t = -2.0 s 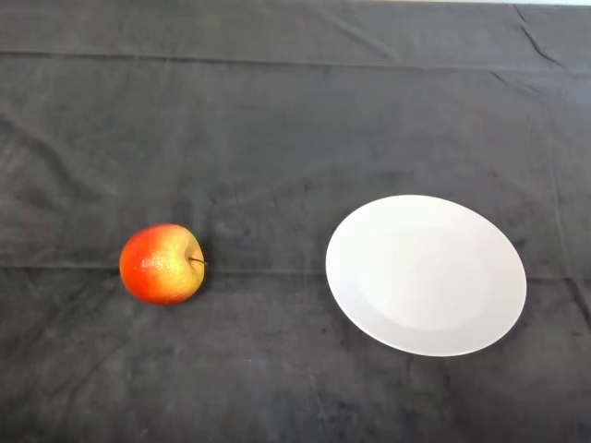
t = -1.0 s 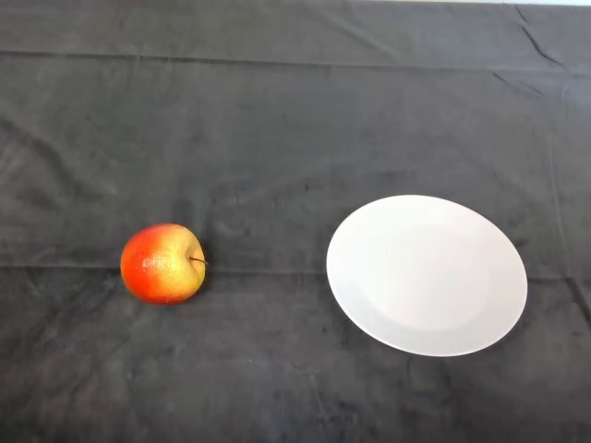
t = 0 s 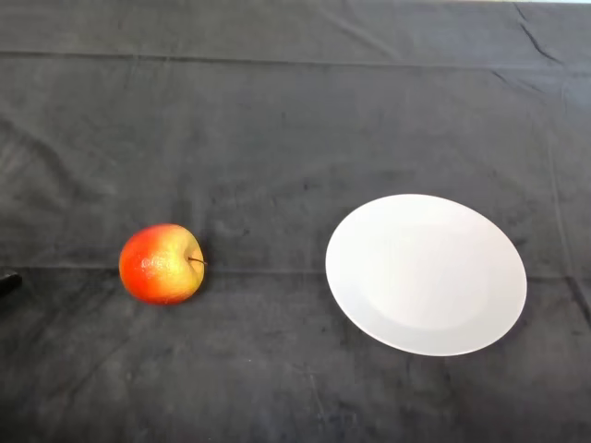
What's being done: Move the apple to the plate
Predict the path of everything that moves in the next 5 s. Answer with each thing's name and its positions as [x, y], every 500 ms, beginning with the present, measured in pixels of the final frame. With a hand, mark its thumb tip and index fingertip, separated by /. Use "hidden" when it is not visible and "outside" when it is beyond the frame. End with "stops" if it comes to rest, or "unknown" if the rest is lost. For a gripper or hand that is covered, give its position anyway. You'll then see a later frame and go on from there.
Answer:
red and yellow apple: [163, 264] [163, 264] [163, 264] [163, 264] [166, 264] [170, 265] [175, 270] [190, 258] [232, 193] [291, 209] [341, 216]
black robot hand: [18, 279]/[0, 189] [69, 295]/[0, 180] [114, 297]/[22, 169] [165, 311]/[98, 165] [189, 325]/[145, 167] [205, 317]/[200, 197] [209, 308]/[218, 221] [223, 297]/[234, 212] [266, 237]/[278, 149] [319, 257]/[344, 169] [360, 269]/[401, 184]

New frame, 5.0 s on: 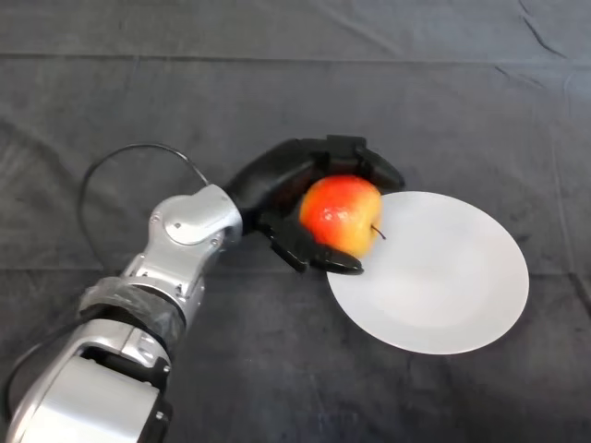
red and yellow apple: [341, 216] [369, 255] [386, 264] [371, 255] [372, 263] [377, 261] [371, 258] stops
black robot hand: [360, 269]/[401, 184] [380, 311]/[434, 234] [365, 349]/[441, 199] [333, 316]/[399, 156] [266, 246]/[280, 66] [186, 244]/[148, 65] [95, 234]/[2, 71] [24, 239]/[0, 102] outside outside outside

